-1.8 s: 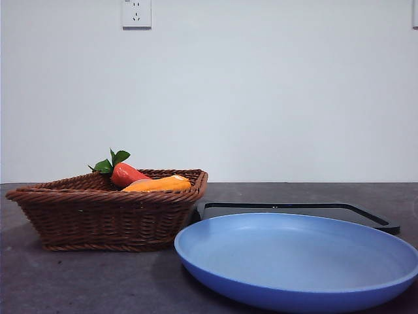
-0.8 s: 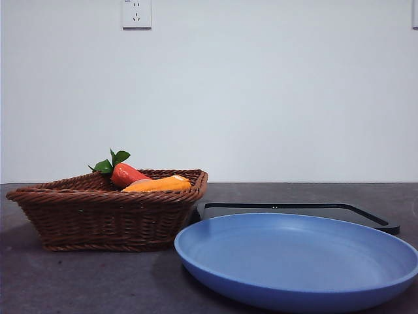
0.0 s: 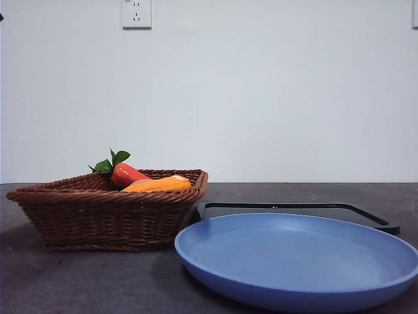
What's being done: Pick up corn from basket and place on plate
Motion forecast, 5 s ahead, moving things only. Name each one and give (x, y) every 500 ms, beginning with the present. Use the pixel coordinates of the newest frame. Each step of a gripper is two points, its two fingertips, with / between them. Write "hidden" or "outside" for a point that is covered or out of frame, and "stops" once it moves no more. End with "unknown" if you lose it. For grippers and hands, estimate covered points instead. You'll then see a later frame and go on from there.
orange corn cob: (157, 188) (157, 188) (157, 188) (157, 188) (157, 188) (157, 188) (157, 188) (155, 186) (202, 102) (254, 119) (287, 149)
blue plate: (297, 261) (297, 261) (297, 261) (315, 228) (338, 187) (350, 154) (353, 150) (350, 147) (307, 156) (286, 162) (285, 161)
left gripper: outside outside outside outside (56, 88)/(89, 55) (124, 152)/(157, 146) (121, 195)/(160, 194) (129, 194)/(157, 197) (182, 114)/(211, 104) (226, 126)/(261, 112) (251, 126)/(286, 103)
right gripper: outside (372, 198)/(408, 215) (364, 232)/(390, 244) (385, 205)/(400, 214) (413, 160)/(417, 166) outside outside outside (363, 159)/(368, 164) (358, 160)/(362, 164) (357, 157)/(361, 162)

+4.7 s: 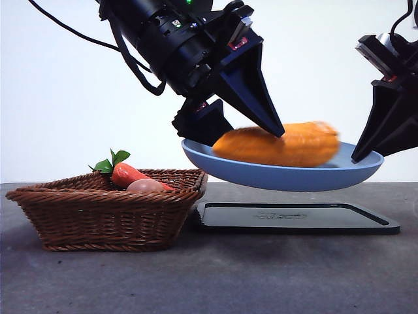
orange corn cob: (277, 145) (295, 153) (294, 170) (290, 188) (287, 199) stops
blue plate: (282, 164) (288, 159) (292, 172) (287, 193) (285, 205) stops
left gripper: (243, 147)/(281, 134) (257, 108)/(290, 76) (261, 75)/(293, 36) (261, 75)/(293, 36) (260, 75)/(292, 37) (258, 76)/(289, 40) (263, 68)/(273, 58) (278, 52)/(282, 48) outside outside outside
right gripper: (354, 160)/(358, 164) (360, 155)/(364, 160) (350, 173)/(353, 178) (340, 189)/(349, 197) (347, 172)/(363, 182) (359, 100)/(379, 114) (356, 116)/(365, 122) (338, 114)/(343, 118) (315, 86)/(318, 90) (297, 56)/(300, 60) (292, 35)/(294, 39)

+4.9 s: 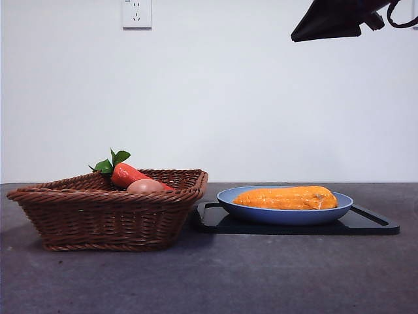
right gripper: (292, 37)/(294, 41) (291, 28)/(293, 32) (291, 28)/(293, 32) (291, 28)/(293, 32) (291, 28)/(293, 32) (326, 15)/(328, 19) outside outside outside outside outside

